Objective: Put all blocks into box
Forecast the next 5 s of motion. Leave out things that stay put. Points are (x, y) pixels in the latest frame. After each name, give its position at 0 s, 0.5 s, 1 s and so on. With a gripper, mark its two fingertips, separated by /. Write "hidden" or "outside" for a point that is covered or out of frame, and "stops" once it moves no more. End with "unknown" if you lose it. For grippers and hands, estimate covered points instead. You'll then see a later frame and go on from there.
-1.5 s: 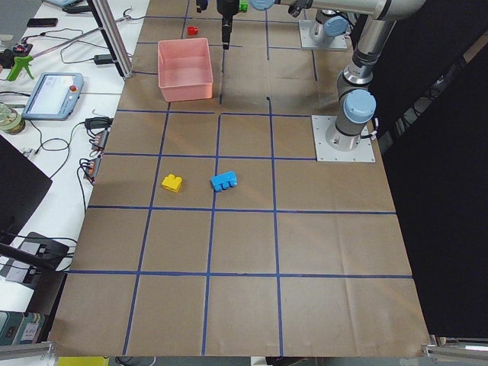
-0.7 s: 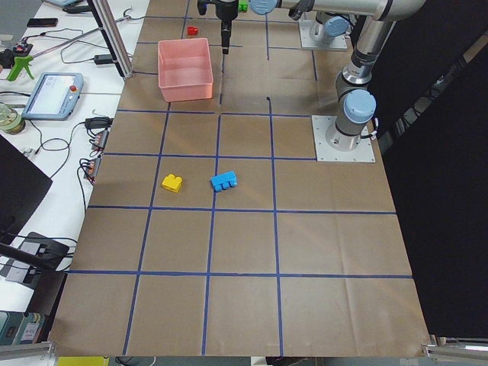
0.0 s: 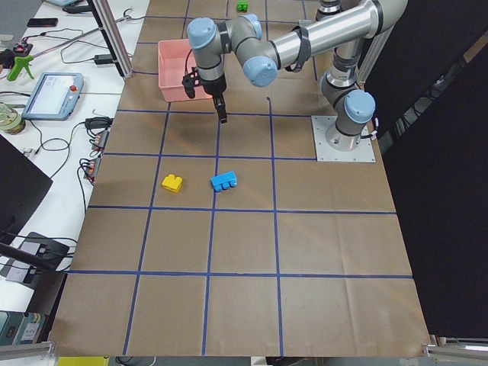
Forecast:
blue block: (224, 181) (224, 181) (224, 181) (224, 181) (223, 181) (223, 181) (222, 182) (222, 183) (210, 166) (197, 118) (183, 69)
robot's left gripper: (224, 120)/(220, 103) (219, 167)/(215, 149) (223, 185)/(219, 167) (222, 186)/(218, 168) (224, 188)/(221, 170) (226, 192)/(222, 174) (228, 193)/(224, 176) (226, 191)/(224, 179) (214, 176)/(214, 165) (188, 120)/(192, 110) (183, 79)/(187, 70)
robot's right gripper: outside outside outside (238, 4)/outside (241, 10)/(240, 2) (241, 10)/(241, 5) (240, 7)/(240, 5) (239, 3)/(239, 1) (238, 2)/(238, 1) outside outside

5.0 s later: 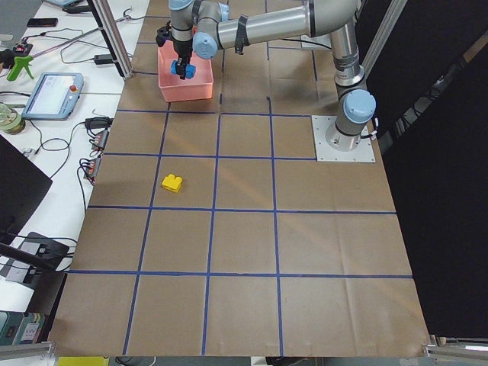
blue block: (183, 69) (184, 74) (186, 79) (187, 82) (187, 82) (187, 82) (187, 82) (187, 82) (187, 82) hidden hidden
yellow block: (172, 183) (172, 183) (172, 183) (172, 183) (172, 183) (172, 183) (172, 183) (172, 183) (172, 183) (171, 158) (171, 132)
green block: hidden hidden hidden hidden hidden (194, 36) (192, 49) (186, 56) (178, 56) stops
robot's left gripper: (183, 79)/(187, 70) (187, 75)/(192, 67) (186, 76)/(192, 65) (177, 83)/(183, 70) (176, 119)/(176, 104) (178, 164)/(180, 146) (170, 186)/(180, 169) (170, 192)/(181, 176) (173, 191)/(181, 180) (172, 177)/(180, 167) (172, 138)/(179, 129)
robot's right gripper: outside outside outside outside (204, 4)/(204, 4) (193, 31)/(194, 31) (188, 43)/(189, 42) (185, 43)/(190, 33) (184, 28)/(188, 18) (184, 19)/(186, 9) (188, 29)/(187, 19)

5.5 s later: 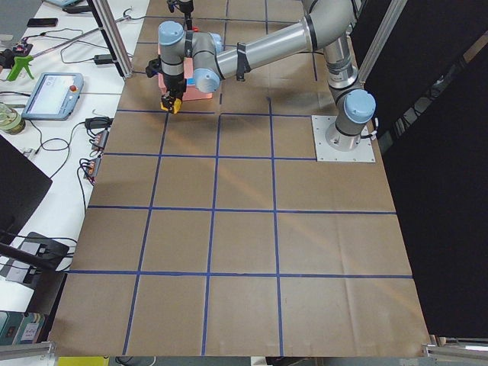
yellow block: (172, 104) (174, 94) (176, 86) (178, 81) (180, 76) stops
red block: (192, 30) hidden hidden hidden hidden hidden hidden hidden (196, 34) (195, 45) (194, 56)
robot's left gripper: (173, 112)/(180, 103) (176, 99)/(182, 91) (179, 94)/(184, 86) (183, 79)/(187, 70) (186, 70)/(189, 61) (184, 73)/(188, 60) (184, 74)/(187, 60) (195, 68)/(198, 53) (208, 58)/(210, 42) (213, 58)/(215, 42) (214, 58)/(215, 43)
robot's right gripper: (192, 36)/(191, 27) (191, 34)/(191, 30) (189, 27)/(189, 23) (190, 15)/(190, 12) (192, 8)/(192, 5) (193, 8)/(193, 4) (193, 10)/(193, 6) (193, 23)/(195, 19) (195, 39)/(197, 35) (188, 46)/(192, 39) (184, 38)/(190, 28)

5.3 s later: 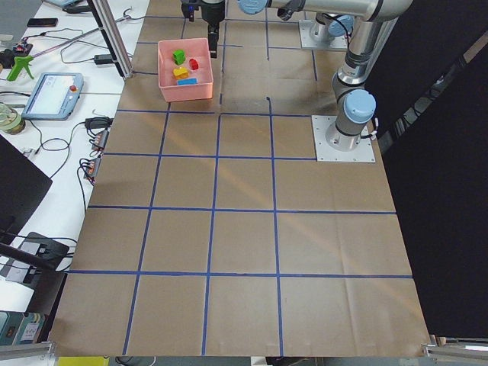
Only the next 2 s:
robot's right gripper: (194, 21)/(198, 11) outside outside stops

